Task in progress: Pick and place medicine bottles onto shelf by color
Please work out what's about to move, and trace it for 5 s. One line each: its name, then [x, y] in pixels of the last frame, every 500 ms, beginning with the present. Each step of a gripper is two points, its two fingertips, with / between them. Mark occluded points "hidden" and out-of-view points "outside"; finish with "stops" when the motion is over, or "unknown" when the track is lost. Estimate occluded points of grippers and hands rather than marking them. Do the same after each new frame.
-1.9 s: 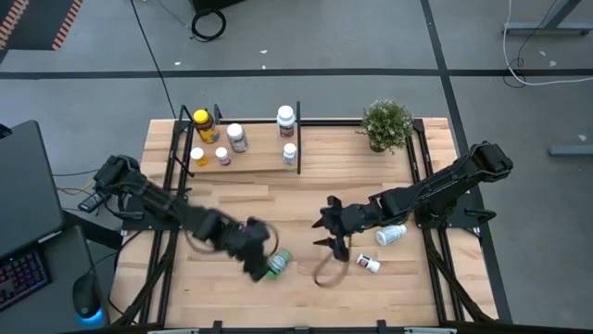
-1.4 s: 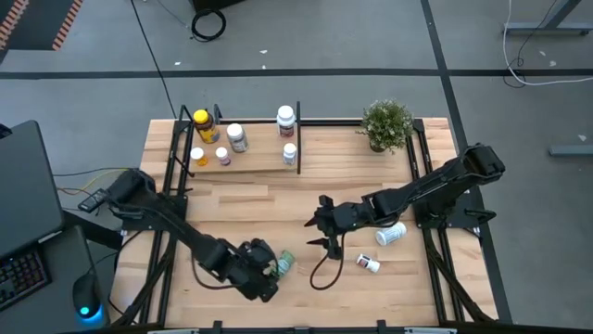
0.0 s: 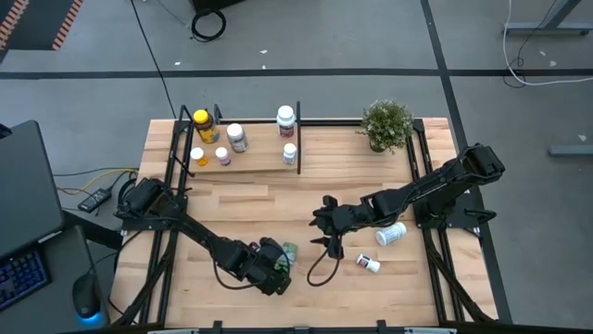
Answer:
green-capped medicine bottle: [285, 259] [285, 258] [285, 257] [291, 246] [299, 238] [304, 236] [303, 236] [302, 233] [303, 230] [300, 223] [297, 218]
robot's left gripper: [276, 263]/[287, 274] [275, 256]/[286, 266] [273, 261]/[280, 271] [275, 253]/[281, 263] [295, 237]/[301, 245] [296, 239]/[301, 247] [293, 238]/[298, 247] [293, 237]/[297, 245] [284, 219]/[288, 228] [291, 198]/[293, 212] [284, 213]/[280, 232]
robot's right gripper: [310, 242]/[310, 226] [310, 240]/[309, 224] [310, 239]/[310, 223] [307, 254]/[302, 236] [305, 246]/[301, 224] [308, 242]/[304, 222] [307, 243]/[304, 223] [307, 242]/[305, 228] [307, 238]/[307, 223] [302, 229]/[303, 214] [302, 228]/[298, 217]

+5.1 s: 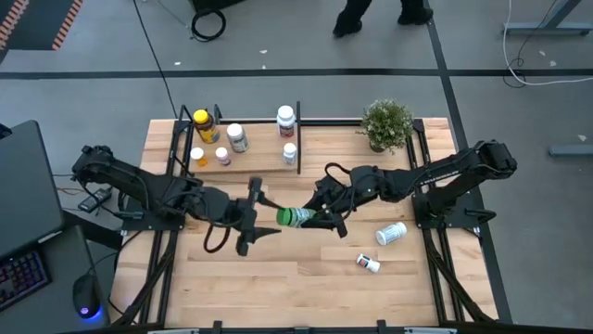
green-capped medicine bottle: [296, 217] [296, 215] [295, 214] [294, 213] [283, 201] [260, 171] [249, 152] hidden hidden hidden hidden
robot's left gripper: [285, 210]/[281, 231] [289, 205]/[283, 232] [292, 202]/[288, 228] [290, 206]/[288, 221] [277, 192]/[278, 207] [249, 165]/[253, 178] [239, 152]/[243, 164] [238, 154]/[238, 166] [245, 145]/[243, 156] stops
robot's right gripper: [301, 225]/[298, 214] [301, 222]/[297, 211] [300, 221]/[297, 210] [301, 222]/[297, 211] [303, 226]/[300, 213] [304, 229]/[302, 216] [304, 229]/[303, 217] [303, 227]/[302, 216] [303, 228]/[302, 217] [306, 235]/[304, 223] [307, 237]/[305, 225]

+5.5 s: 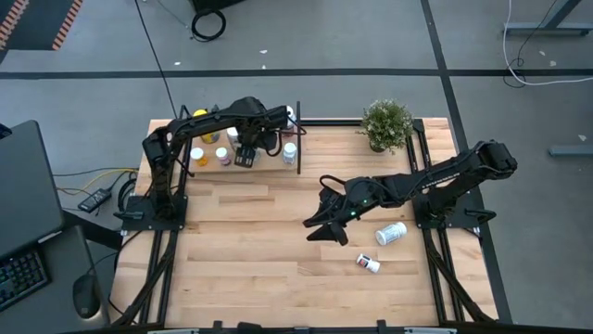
robot's left gripper: [248, 142]/[245, 153] [249, 145]/[246, 156] [249, 145]/[246, 158] [244, 137]/[240, 154] [257, 131]/[258, 153] [283, 163]/[289, 186] [321, 199]/[326, 222] [335, 204]/[341, 225] [343, 211]/[351, 232] [343, 212]/[350, 232] [341, 220]/[342, 242]
robot's right gripper: [307, 239]/[305, 227] [308, 241]/[306, 229] [309, 242]/[307, 230] [311, 248]/[308, 235] [324, 249]/[328, 237] [356, 268]/[359, 253] [373, 276]/[378, 261] [374, 275]/[378, 259] [369, 276]/[374, 260] [372, 274]/[374, 265] [362, 275]/[365, 266]

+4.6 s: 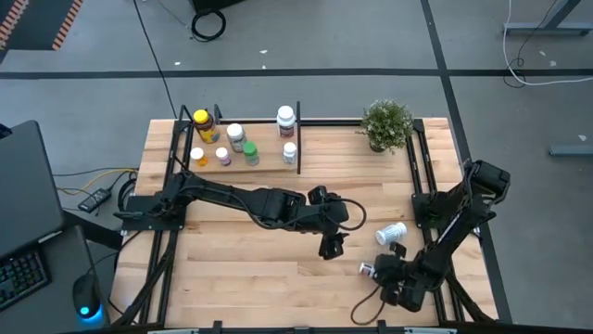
small white bottle with dark label: [371, 272] [355, 256] [347, 238] [347, 234] [347, 231] [349, 228] [351, 230] [350, 229] hidden [322, 215] [313, 215]
robot's left gripper: [342, 212]/[348, 233] [340, 221]/[341, 243] [339, 220]/[341, 243] [340, 220]/[342, 242] [338, 219]/[340, 242] [337, 220]/[341, 242] [345, 223]/[348, 245] [345, 228]/[347, 240] [340, 223]/[343, 235] [321, 211]/[327, 221] [304, 204]/[313, 212]
robot's right gripper: [373, 278]/[376, 269] [355, 268]/[358, 259] [347, 241]/[349, 232] [344, 241]/[346, 232] [344, 237]/[346, 230] [344, 231]/[346, 223] [346, 236]/[347, 229] [346, 235]/[348, 228] [339, 226]/[342, 219] [334, 219]/[336, 211] [332, 205]/[334, 195]

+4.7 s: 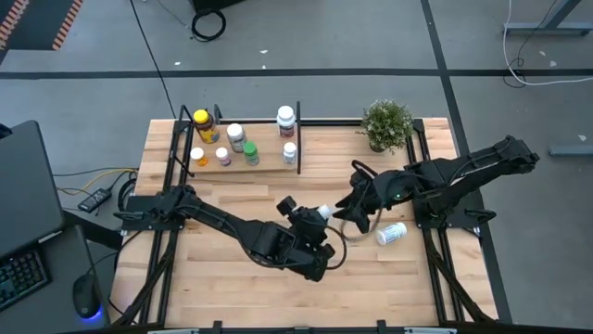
small white bottle with dark label: [322, 215] [307, 214] [337, 224] [335, 220] [334, 217] [335, 216] [336, 216] [336, 217] [337, 218] [337, 213] [348, 213]
robot's left gripper: [318, 208]/[326, 217] [303, 206]/[312, 214] [335, 215]/[342, 226] [334, 214]/[340, 225] [331, 209]/[339, 220] [333, 209]/[340, 221] [335, 212]/[343, 224] [335, 212]/[342, 224] [335, 212]/[342, 223] [322, 215]/[329, 232] [323, 232]/[320, 248]
robot's right gripper: [333, 215]/[336, 206] [332, 206]/[334, 196] [335, 213]/[336, 203] [339, 220]/[339, 209] [339, 222]/[340, 209] [341, 222]/[343, 208] [335, 216]/[335, 203] [337, 222]/[337, 210] [339, 222]/[338, 213] [338, 217]/[337, 210] [350, 215]/[351, 208]

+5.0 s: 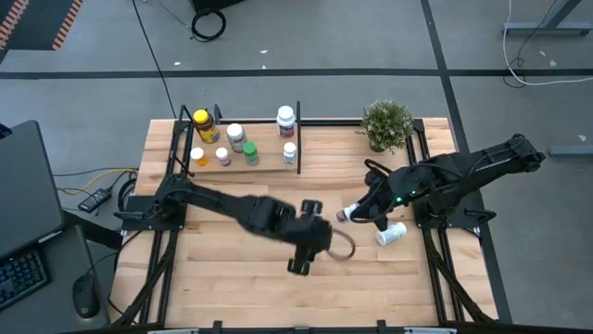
small white bottle with dark label: [348, 213] [360, 205] [343, 192] [307, 177] [276, 164] [266, 153] [268, 144] [270, 134] [271, 134] [270, 142] [269, 157]
robot's left gripper: [323, 232]/[320, 248] [346, 220]/[346, 231] [305, 202]/[306, 211] [270, 193]/[271, 201] [253, 177]/[255, 185] [251, 169]/[252, 177] stops
robot's right gripper: [350, 215]/[351, 208] [369, 203]/[371, 197] [355, 200]/[358, 193] [309, 187]/[312, 179] [278, 165]/[280, 156] [269, 156]/[272, 147] [268, 144]/[271, 136] [267, 131]/[270, 123] [272, 136]/[274, 127] [271, 145]/[272, 136] [271, 160]/[272, 151]

